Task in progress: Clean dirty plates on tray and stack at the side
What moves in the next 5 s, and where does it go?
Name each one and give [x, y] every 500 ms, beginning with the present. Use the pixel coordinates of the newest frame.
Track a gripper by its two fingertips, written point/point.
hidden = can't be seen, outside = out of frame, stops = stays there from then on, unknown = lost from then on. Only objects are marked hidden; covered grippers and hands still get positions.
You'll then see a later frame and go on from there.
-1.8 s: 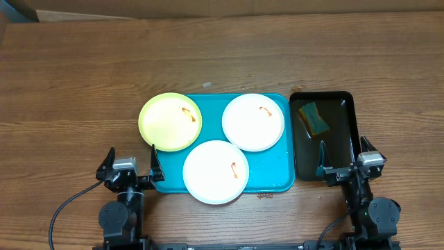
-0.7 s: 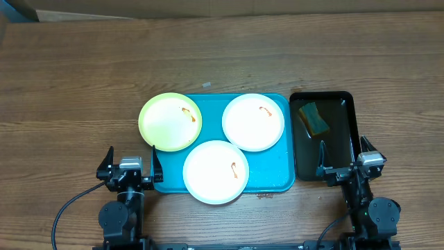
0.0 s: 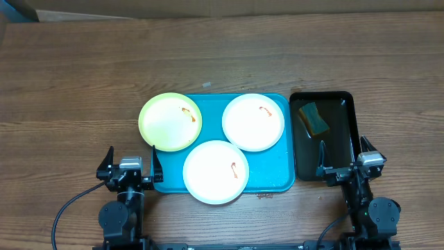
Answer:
robot's left gripper: [114, 147]/[152, 147] [114, 147]/[152, 147] [114, 147]/[152, 147] [125, 142]/[164, 147] [133, 128]/[171, 137] [165, 122]/[187, 108] [189, 131]/[204, 109] [181, 134]/[201, 115] [186, 138]/[212, 124] [214, 121]/[225, 121] [212, 119]/[223, 118]

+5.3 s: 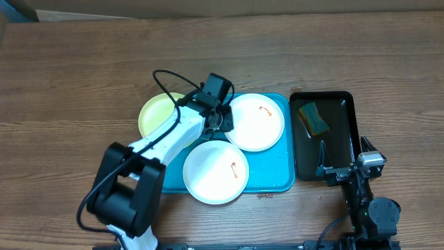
robot's right gripper: [322, 142]/[359, 138] [322, 142]/[359, 138] [322, 142]/[359, 138] [322, 142]/[359, 138] [322, 142]/[359, 138] [321, 144]/[356, 141] [334, 111]/[373, 116] [325, 92]/[362, 98] [313, 109]/[341, 114] [309, 117]/[334, 121] [320, 135]/[321, 135]

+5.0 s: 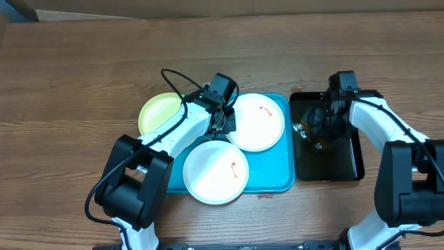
green and yellow sponge: [314, 126] [320, 136] [318, 135] [316, 134] [315, 134] [316, 134] stops
robot's right gripper: [320, 135]/[321, 135] [310, 132]/[333, 137] [306, 125]/[328, 129] [304, 126]/[327, 131] [306, 120]/[330, 125] [303, 125]/[327, 129] [314, 127]/[325, 129] [312, 120]/[330, 124] [309, 118]/[333, 123] [310, 126]/[336, 131] [316, 136]/[324, 138]

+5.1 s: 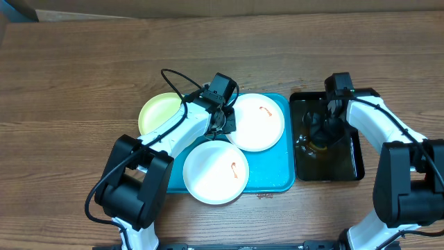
green and yellow sponge: [318, 135] [319, 136] [319, 137] [319, 137] [319, 137] [318, 138] [319, 136] [323, 129] [325, 127] [327, 125] [329, 124]
robot's right gripper: [319, 140]/[320, 140] [308, 131]/[330, 135] [312, 129]/[326, 132] [316, 131]/[322, 133] [316, 132]/[322, 133] [313, 133]/[324, 135] [320, 136]/[320, 136] [323, 123]/[323, 123] [330, 122]/[330, 122] [328, 123]/[328, 123] [330, 115]/[330, 115]

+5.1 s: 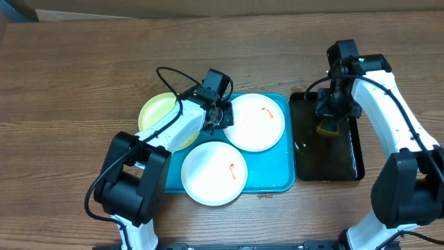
green and yellow sponge: [329, 124] [315, 115] [281, 111] [269, 113] [269, 116] [271, 116] [273, 117] [272, 118] [263, 118] [276, 103] [322, 115]
robot's right gripper: [330, 117]/[330, 117] [321, 110]/[322, 110] [278, 101]/[278, 101] [271, 101]/[271, 101] [271, 107]/[274, 106] [274, 111]/[277, 109] [275, 110]/[275, 110] [271, 111]/[271, 111] [250, 124]/[250, 124] [273, 104]/[273, 104] [320, 113]/[320, 113]

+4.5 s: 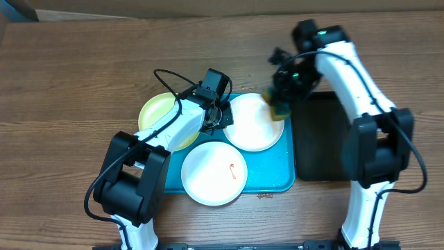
white plate: [253, 122] [253, 122] [253, 122] [253, 122] [253, 122] [253, 122] [254, 122] [255, 122] [255, 122] [256, 106] [269, 88]
green and yellow sponge: [276, 103] [322, 115] [321, 129] stops
robot's left gripper: [222, 121]/[222, 121] [221, 121]/[223, 121] [221, 121]/[223, 120] [221, 121]/[223, 120] [221, 121]/[223, 120] [220, 121]/[224, 120] [223, 123]/[228, 122] [222, 123]/[227, 122] [224, 123]/[225, 123] [225, 109]/[225, 109] [231, 75]/[231, 75]
robot's right gripper: [273, 104]/[273, 104] [320, 113]/[320, 113] [317, 125]/[331, 127] [312, 114]/[323, 117] [294, 118]/[299, 118] [306, 108]/[313, 109] [352, 96]/[367, 104] [352, 92]/[380, 109] [353, 84]/[381, 102] [355, 75]/[383, 92] [355, 75]/[383, 92]

